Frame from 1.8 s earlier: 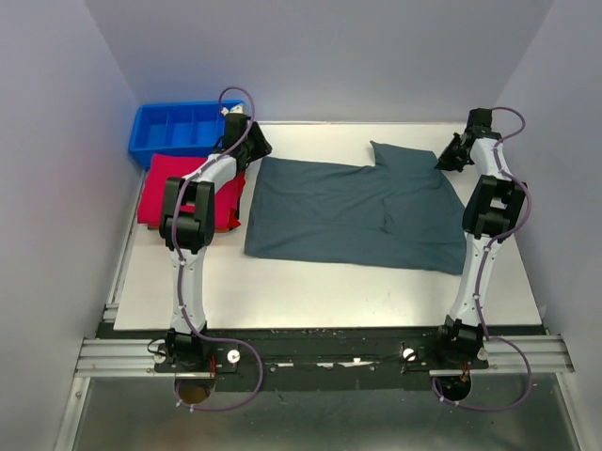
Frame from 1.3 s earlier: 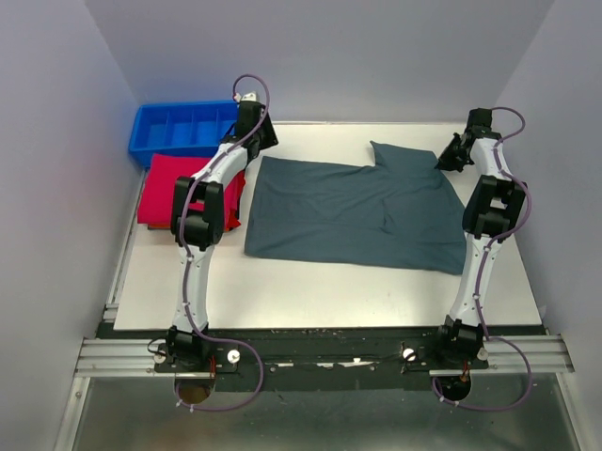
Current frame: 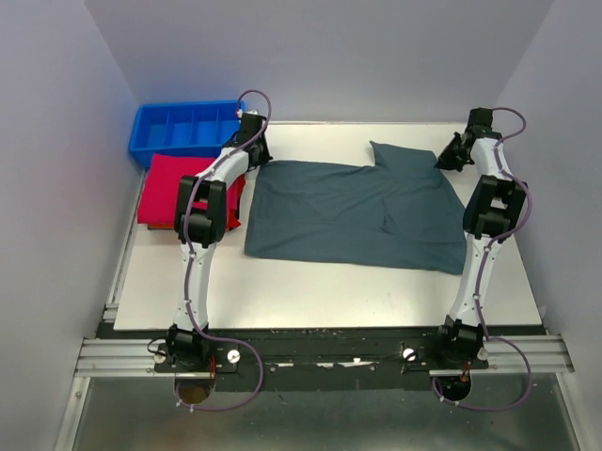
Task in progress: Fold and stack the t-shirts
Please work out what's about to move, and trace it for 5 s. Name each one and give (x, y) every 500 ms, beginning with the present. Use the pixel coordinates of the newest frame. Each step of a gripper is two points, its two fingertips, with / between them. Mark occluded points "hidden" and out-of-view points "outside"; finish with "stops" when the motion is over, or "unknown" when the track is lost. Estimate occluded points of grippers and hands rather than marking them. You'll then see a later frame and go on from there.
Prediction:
dark teal t-shirt: (361, 210) (361, 210) (361, 210) (361, 214) (361, 217) (362, 223) (365, 230) stops
robot's left gripper: (263, 159)/(263, 159) (261, 150)/(261, 150) (259, 155)/(259, 155) (256, 159)/(256, 159) (253, 156)/(253, 156) (250, 166)/(250, 166) (250, 200)/(250, 200) (247, 205)/(257, 202) (262, 193)/(280, 189) (285, 196)/(303, 194) (286, 197)/(302, 196)
robot's right gripper: (434, 167)/(434, 167) (438, 160)/(438, 160) (439, 165)/(439, 165) (446, 170)/(446, 170) (455, 174)/(455, 174) (456, 191)/(456, 191) (453, 224)/(453, 224) (456, 201)/(469, 216) (430, 185)/(447, 195) (425, 185)/(439, 193) (426, 192)/(432, 195)

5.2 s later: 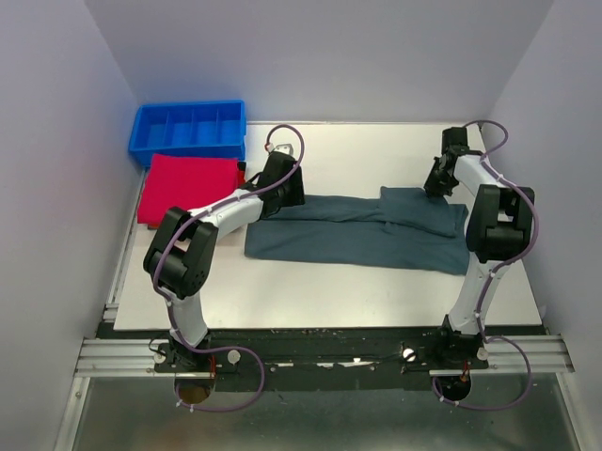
robot's left gripper: (287, 198)/(303, 197) (292, 199)/(307, 199) (307, 202)/(322, 203) (310, 204)/(324, 206) (309, 228)/(319, 229) (294, 219)/(307, 220) (263, 235)/(273, 233) (280, 210)/(294, 209) (353, 213)/(366, 215) (373, 216)/(384, 216) (372, 216)/(383, 216)
robot's right gripper: (429, 196)/(429, 196) (436, 194)/(436, 194) (432, 227)/(432, 227) (433, 252)/(433, 252) (414, 240)/(429, 252) (371, 215)/(371, 215) (368, 236)/(368, 236) (392, 212)/(396, 214) (402, 223)/(416, 229) (403, 222)/(413, 226) (401, 230)/(401, 230)

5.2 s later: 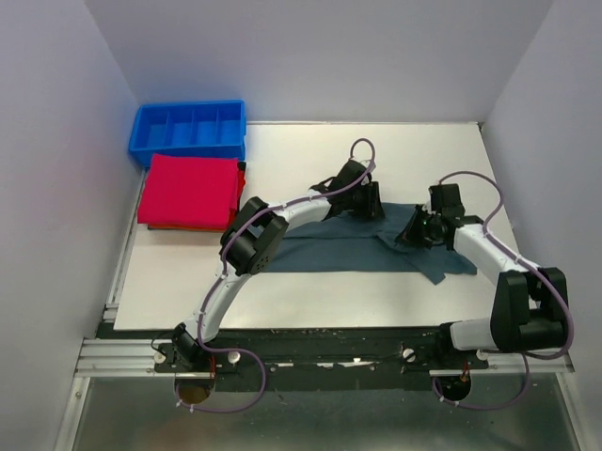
robot's left gripper: (372, 216)/(383, 216) (372, 216)/(383, 217) (365, 210)/(379, 213) (355, 259)/(369, 260) (373, 262)/(383, 263) (382, 263)/(384, 263) (381, 264)/(381, 264) (375, 265)/(375, 265) (364, 255)/(375, 256) (292, 206)/(292, 206) (271, 222)/(271, 222)
robot's right gripper: (396, 240)/(396, 240) (395, 240)/(407, 247) (416, 262)/(416, 262) (414, 267)/(414, 267) (417, 272)/(417, 272) (419, 273)/(419, 273) (422, 283)/(422, 283) (427, 290)/(427, 290) (432, 277)/(432, 277) (428, 270)/(428, 270) (421, 263)/(421, 263)

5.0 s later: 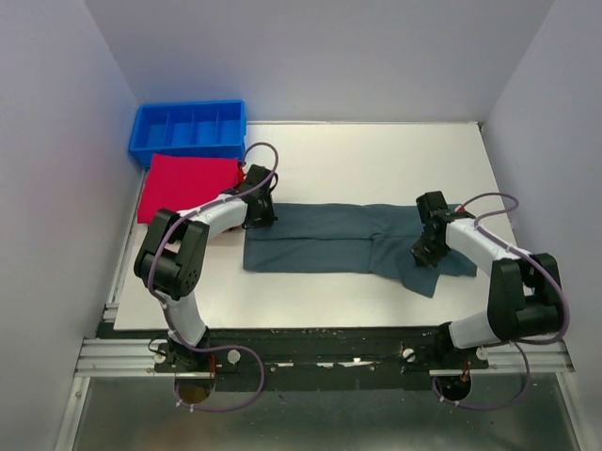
dark teal t-shirt: (363, 241) (359, 242) (350, 247) (342, 251) (340, 252) (340, 252) (340, 252) (339, 247) (339, 237) (339, 229) (339, 225)
robot's left gripper: (271, 223)/(271, 223) (277, 239)/(277, 239) (298, 287)/(298, 287) (321, 321)/(321, 321) (320, 303)/(320, 303) (306, 216)/(306, 216) (324, 208)/(324, 208) (325, 201)/(325, 201) (323, 187)/(323, 187) (314, 200)/(314, 200) (302, 248)/(302, 248)
robot's right gripper: (420, 263)/(420, 263) (415, 251)/(415, 251) (388, 212)/(388, 212) (357, 202)/(357, 202) (370, 189)/(370, 189) (371, 191)/(371, 191) (373, 216)/(373, 216) (371, 210)/(371, 210) (368, 197)/(368, 197) (376, 221)/(376, 221) (366, 254)/(366, 254)

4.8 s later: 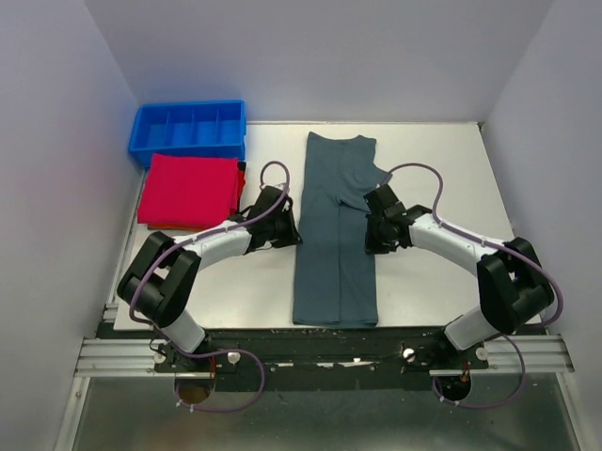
dark teal t-shirt: (339, 228) (340, 220) (341, 214) (341, 215) (340, 216) (340, 217) (340, 217) (343, 199) (344, 188) stops
robot's left gripper: (302, 241)/(302, 241) (307, 243)/(307, 243) (308, 234)/(308, 234) (297, 259)/(309, 258) (288, 299)/(298, 298) (293, 305)/(300, 304) (298, 300)/(298, 300) (308, 254)/(308, 254) (307, 204)/(307, 204) (307, 188)/(307, 188) (304, 183)/(319, 175)
robot's right gripper: (368, 251)/(368, 251) (366, 248)/(366, 248) (369, 239)/(370, 240) (378, 274)/(385, 275) (371, 304)/(373, 305) (372, 305)/(372, 305) (378, 304)/(378, 304) (384, 259)/(384, 259) (384, 212)/(384, 212) (380, 194)/(380, 194) (374, 189)/(387, 194)

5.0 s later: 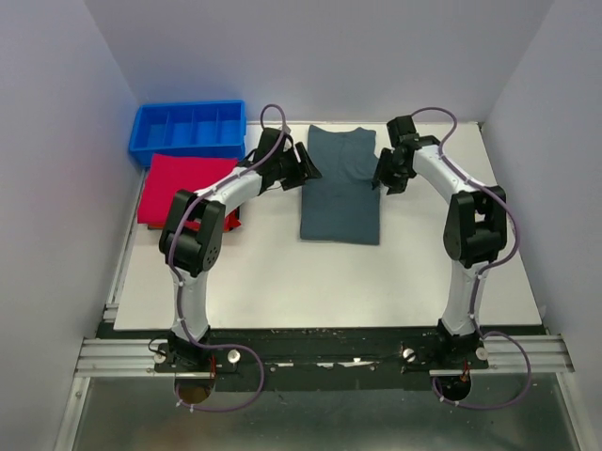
dark teal t-shirt: (343, 185) (343, 185) (343, 185) (343, 185) (345, 193) (347, 203) (349, 209) (353, 200) (352, 188) stops
robot's left gripper: (304, 183)/(319, 175) (295, 219)/(308, 214) (298, 230)/(308, 227) (300, 236)/(307, 234) (308, 235)/(308, 235) (306, 248)/(306, 248) (309, 225)/(309, 225) (314, 177)/(314, 177) (304, 167)/(319, 157) (301, 168)/(317, 159) (309, 180)/(324, 173)
robot's right gripper: (375, 189)/(387, 193) (377, 228)/(385, 231) (374, 241)/(378, 242) (375, 241)/(375, 241) (376, 239)/(376, 239) (388, 249)/(388, 249) (397, 228)/(397, 228) (392, 178)/(392, 178) (367, 159)/(382, 166) (374, 167)/(386, 173) (375, 178)/(390, 184)

